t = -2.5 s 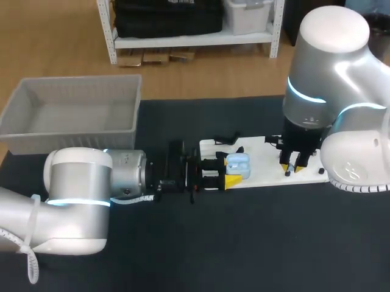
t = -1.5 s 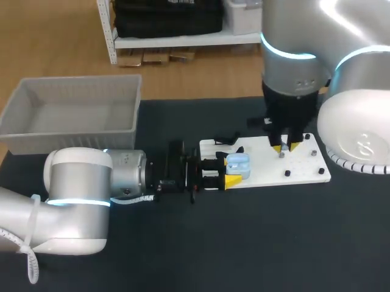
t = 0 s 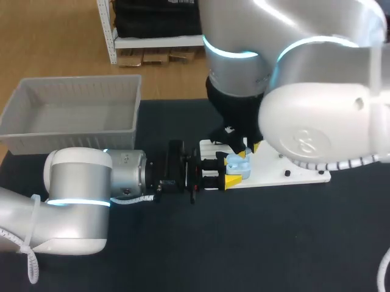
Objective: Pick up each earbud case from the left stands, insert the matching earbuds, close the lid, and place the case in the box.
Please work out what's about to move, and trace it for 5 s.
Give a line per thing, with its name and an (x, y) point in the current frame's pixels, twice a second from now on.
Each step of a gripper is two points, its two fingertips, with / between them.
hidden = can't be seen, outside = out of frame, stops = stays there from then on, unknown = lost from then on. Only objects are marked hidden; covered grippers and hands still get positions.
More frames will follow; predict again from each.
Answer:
light blue earbud: (248, 151) (235, 159) (233, 160) (233, 160) (233, 160) (233, 159) (234, 160) stops
robot's right gripper: (245, 155)/(251, 152) (230, 163)/(237, 159) (231, 163)/(238, 159) (231, 162)/(238, 159) (230, 162)/(237, 159) (231, 163)/(237, 159) stops

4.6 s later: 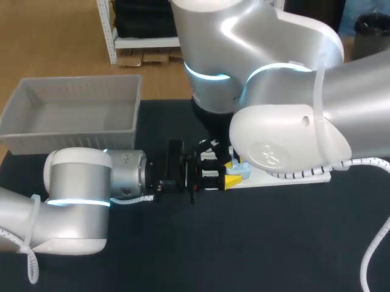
light blue earbud case: (238, 167) (238, 167) (238, 167) (238, 167) (238, 167) (238, 167) (238, 168) (238, 169) (235, 165) (205, 132) (157, 96)
robot's left gripper: (240, 168)/(240, 177) (240, 168)/(240, 177) (240, 168)/(240, 176) (240, 168)/(240, 177) (240, 168)/(240, 177) (240, 168)/(240, 177) (240, 168)/(240, 177) (240, 168)/(240, 177) (238, 165)/(239, 173) (207, 130)/(208, 139) (158, 92)/(160, 99)
robot's right gripper: (232, 165)/(238, 162) (232, 165)/(238, 162) (232, 166)/(238, 162) (227, 161)/(244, 152) (242, 135)/(278, 126) (247, 142)/(282, 135) (247, 153)/(282, 146) (246, 158)/(282, 149) (254, 143)/(291, 133) (279, 146)/(312, 140) (279, 147)/(312, 140)

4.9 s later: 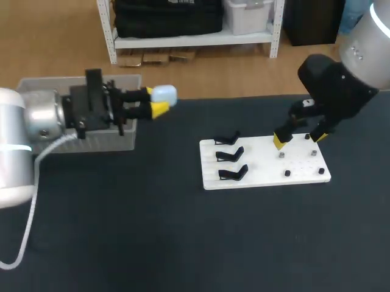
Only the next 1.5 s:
light blue earbud case: (163, 97) (116, 88) (102, 89) (98, 84)
robot's left gripper: (164, 95)/(167, 103) (116, 89)/(120, 95) (100, 91)/(105, 94) (96, 86)/(102, 89)

